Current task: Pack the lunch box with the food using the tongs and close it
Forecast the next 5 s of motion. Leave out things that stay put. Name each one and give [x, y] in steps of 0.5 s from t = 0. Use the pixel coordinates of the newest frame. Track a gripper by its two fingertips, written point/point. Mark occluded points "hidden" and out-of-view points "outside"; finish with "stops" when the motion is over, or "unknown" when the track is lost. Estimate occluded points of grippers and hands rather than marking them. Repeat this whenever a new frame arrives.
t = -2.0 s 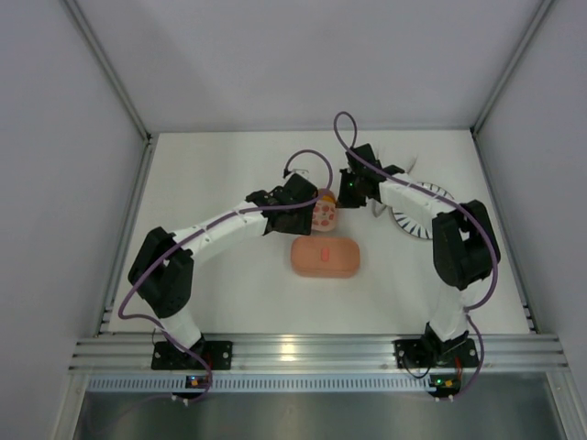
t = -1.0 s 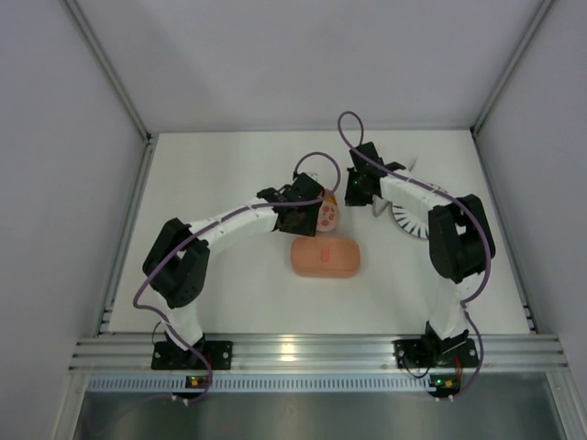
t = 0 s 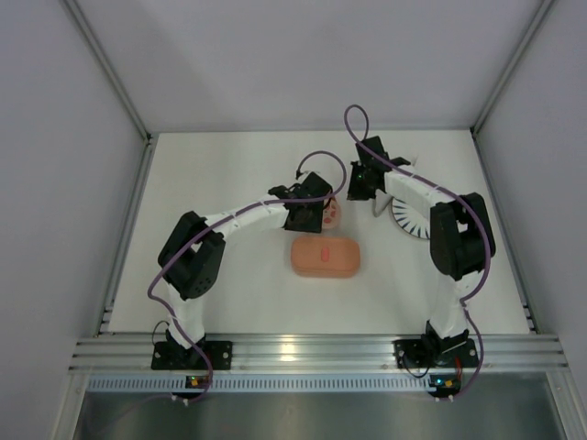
robot's left gripper: [298, 228]/[314, 229] [300, 223]/[317, 223] [302, 220]/[319, 220] [301, 221]/[318, 220] [292, 212]/[310, 211] [255, 200]/[267, 196] [260, 200]/[262, 199] [269, 198]/[273, 195] [277, 197]/[281, 194] [289, 199]/[293, 197] [296, 200]/[301, 198]
robot's right gripper: [349, 198]/[350, 198] [348, 201]/[349, 201] [345, 199]/[346, 199] [340, 194]/[342, 195] [336, 191]/[337, 191] [347, 198]/[349, 199] [347, 205]/[349, 205] [345, 205]/[347, 205] [340, 194]/[342, 195] [338, 196]/[340, 197] [349, 200]/[351, 201]

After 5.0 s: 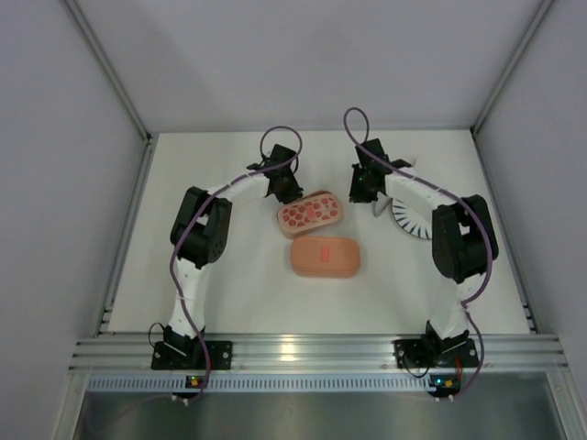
robot's left gripper: [297, 200]/[301, 198] [303, 200]/[308, 198] [307, 200]/[312, 198] [309, 200]/[314, 197] [309, 199]/[314, 197] [309, 199]/[314, 197] [308, 199]/[313, 197] [308, 200]/[313, 197] [308, 199]/[313, 196] [308, 198]/[313, 196] [262, 179]/[268, 175]
robot's right gripper: [350, 201]/[353, 201] [347, 218]/[349, 218] [336, 229]/[338, 229] [331, 226]/[334, 226] [329, 226]/[332, 226] [339, 212]/[342, 212] [354, 201]/[358, 202] [349, 200]/[352, 200] [342, 202]/[345, 202] [337, 203]/[340, 203] [338, 205]/[341, 205]

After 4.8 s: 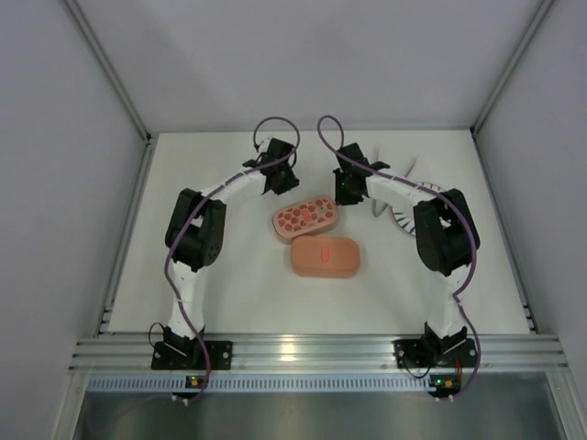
strawberry-patterned lid: [305, 215] [305, 215] [305, 215] [312, 215] [316, 215] [323, 215] stops
pink lunch box base: [306, 221] [306, 221] [306, 221] [312, 221] [316, 221] [323, 219] stops
robot's left gripper: [288, 188]/[294, 185] [249, 213]/[250, 212] [267, 237]/[267, 237] [280, 229]/[280, 229] [283, 227]/[283, 227] [289, 211]/[289, 211] [289, 210]/[289, 210] [289, 211]/[289, 211] [289, 211]/[289, 211] [283, 214]/[288, 211] [281, 198]/[288, 194]
robot's right gripper: [337, 204]/[341, 204] [338, 205]/[341, 205] [337, 202]/[340, 202] [333, 194]/[337, 194] [335, 198]/[339, 198] [344, 182]/[348, 182] [346, 199]/[351, 199] [326, 208]/[330, 208] [324, 216]/[328, 216] [327, 212]/[331, 212] [346, 216]/[352, 216]

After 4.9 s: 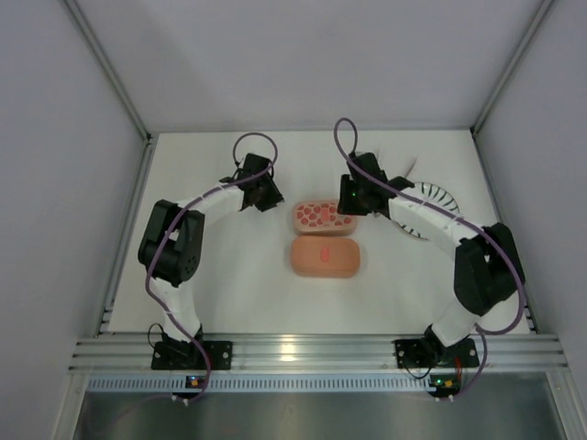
strawberry-patterned lid: [326, 214] [326, 214] [323, 210] [324, 203] [330, 200] [331, 202] [332, 202] [333, 203] stops
pink lunch box base: [325, 219] [325, 219] [322, 215] [323, 208] [329, 206] [330, 207] [331, 207] [333, 208] [335, 206] stops
robot's left gripper: [276, 205]/[283, 200] [299, 193]/[305, 189] [306, 198]/[312, 194] [306, 196]/[312, 193] [309, 198]/[315, 195] [310, 199]/[315, 196] [311, 199]/[316, 196] [312, 201]/[317, 198] [314, 202]/[319, 199] [316, 203]/[321, 200] [319, 206]/[324, 203]
robot's right gripper: [339, 210]/[346, 210] [360, 237]/[365, 237] [346, 233]/[350, 234] [345, 207]/[349, 209] [350, 206]/[357, 209] [349, 213]/[360, 222] [343, 208]/[352, 219] [342, 208]/[350, 219] [339, 200]/[347, 210] [337, 197]/[344, 207] [331, 203]/[336, 211]

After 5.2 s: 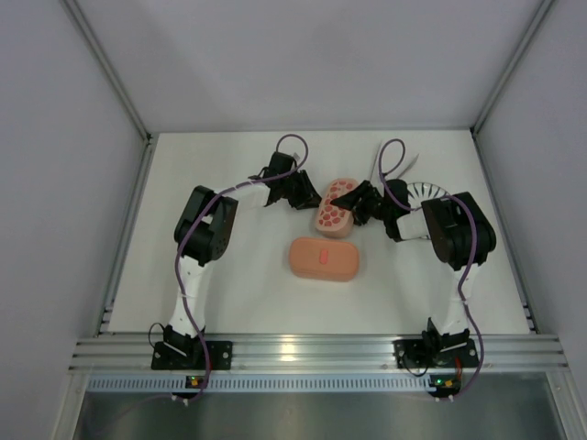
strawberry-patterned lid: [337, 203] [338, 188] [347, 186] [355, 261] [361, 304] [354, 329] [347, 322] [346, 315] [344, 291] [351, 277] [356, 267]
pink lunch box base: [338, 209] [339, 194] [348, 191] [358, 264] [365, 306] [360, 331] [354, 326] [353, 318] [351, 296] [357, 283] [362, 272]
pink container with plain lid: [324, 258] [324, 258] [324, 258] [324, 258] [324, 258] [324, 258] [324, 258] [324, 258] [323, 252] [325, 247] [327, 247]
robot's left gripper: [319, 206]/[324, 203] [302, 204]/[309, 200] [287, 209]/[292, 206] [300, 217]/[303, 215] [308, 219]/[310, 218] [309, 221]/[311, 220] [310, 222]/[313, 220] [313, 225]/[315, 224] [313, 236]/[315, 235] [308, 239]/[310, 238] [309, 240]/[311, 239]
robot's right gripper: [331, 202]/[335, 211] [331, 187]/[335, 196] [341, 183]/[346, 190] [345, 261]/[352, 265] [355, 301]/[362, 306] [346, 324]/[356, 331] [340, 322]/[351, 329] [338, 315]/[349, 322] [338, 292]/[350, 299] [345, 276]/[356, 284] [352, 267]/[363, 274]

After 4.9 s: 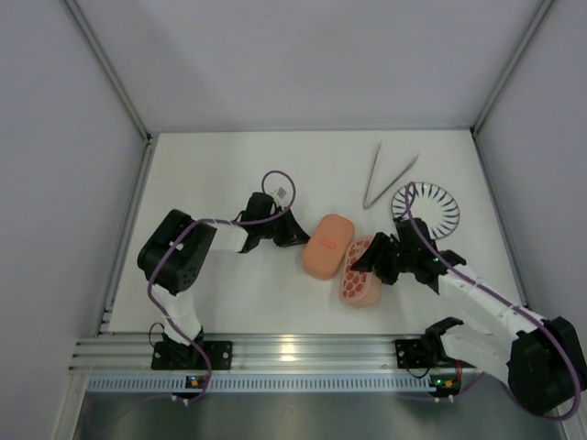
strawberry-patterned lid: [358, 269] [348, 256] [337, 243] [329, 233] [327, 230] [327, 232] [329, 234] [332, 237] stops
pink lunch box base: [363, 273] [352, 261] [342, 249] [333, 239] [330, 237] [331, 238] [333, 241] [335, 244] stops
robot's left gripper: [309, 240]/[311, 239] [295, 226]/[300, 224] [286, 210]/[292, 207] [286, 210]/[292, 207] [287, 210]/[293, 208] [288, 211]/[294, 208] stops
robot's right gripper: [353, 267]/[363, 274] [353, 249]/[363, 256] [342, 222]/[350, 231] [330, 228]/[338, 238] [322, 227]/[331, 235] [324, 230]/[333, 238] [326, 234]/[337, 245] [328, 237]/[340, 248] [334, 243]/[347, 254] [332, 243]/[347, 254] [328, 242]/[343, 253]

